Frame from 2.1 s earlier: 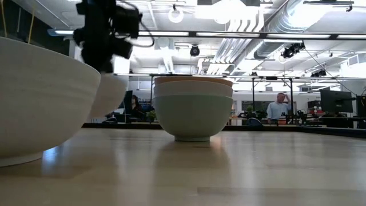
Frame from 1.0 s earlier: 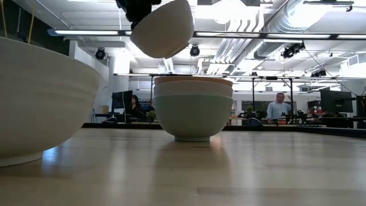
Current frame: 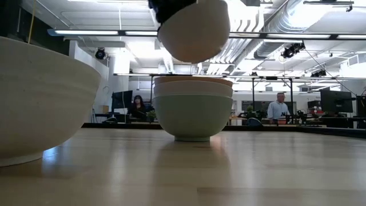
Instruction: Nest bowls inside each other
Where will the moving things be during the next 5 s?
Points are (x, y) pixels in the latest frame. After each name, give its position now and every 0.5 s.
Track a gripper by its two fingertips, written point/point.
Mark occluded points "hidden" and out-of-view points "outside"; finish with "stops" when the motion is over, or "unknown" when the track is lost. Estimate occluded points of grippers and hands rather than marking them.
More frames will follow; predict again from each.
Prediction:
cream bowl: (194, 31) (193, 52) (194, 64) (194, 75) (187, 88) (189, 90) stops
robot's left gripper: (186, 43)/(186, 43) (189, 58)/(189, 58) (190, 62)/(190, 62) (189, 69)/(189, 69) (183, 76)/(183, 76) (186, 80)/(186, 80) (189, 78)/(191, 74) (182, 32)/(181, 25) outside (104, 23)/(91, 7) (81, 51)/(62, 33)

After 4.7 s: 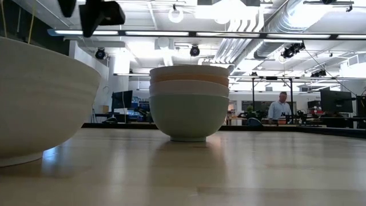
white speckled bowl: (39, 100) (39, 100) (39, 100) (39, 100) (37, 99) (34, 86) (59, 46) (102, 42) (146, 38) (181, 37) (185, 48)
robot's left gripper: (90, 37)/(73, 21) (80, 57)/(64, 44) (78, 77)/(65, 70) (71, 95)/(59, 89) (59, 103)/(51, 99) (49, 100)/(49, 100) (89, 64)/(89, 64) (130, 40)/(130, 40) (155, 38)/(155, 38) (177, 51)/(177, 51) (181, 60)/(181, 60)
robot's right gripper: outside outside outside outside outside outside outside outside outside outside/(292, 2) outside/(284, 4)

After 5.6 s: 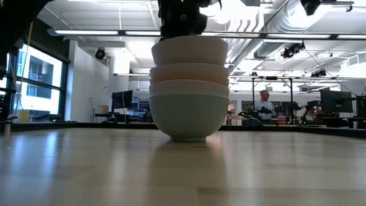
white speckled bowl: (190, 62) (191, 74) stops
robot's left gripper: (181, 64)/(181, 64) (183, 79)/(183, 79) (195, 63)/(198, 59) (214, 7)/outside outside outside outside (135, 7)/(136, 1) (126, 28)/(128, 24) (112, 33)/(112, 28) (99, 37)/(95, 30)

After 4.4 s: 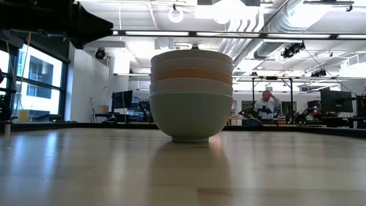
robot's left gripper: (115, 31)/(116, 26) (102, 37)/(99, 30) (92, 38)/(86, 31) (97, 41)/(92, 34) (96, 25)/(91, 17) (99, 47)/(95, 41) (95, 48)/(87, 42) (98, 54)/(93, 48) stops

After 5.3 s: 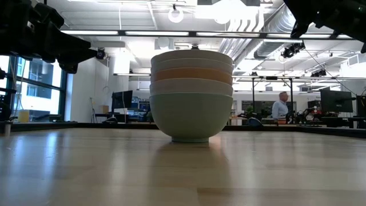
robot's right gripper: outside outside/(278, 2) (283, 3)/(277, 11) (280, 19)/(275, 26) (280, 43)/(275, 49) (289, 44)/(284, 50) (291, 33)/(286, 39) (295, 28)/(288, 34) (295, 43)/(289, 49) (299, 40)/(292, 47) (298, 47)/(290, 52)

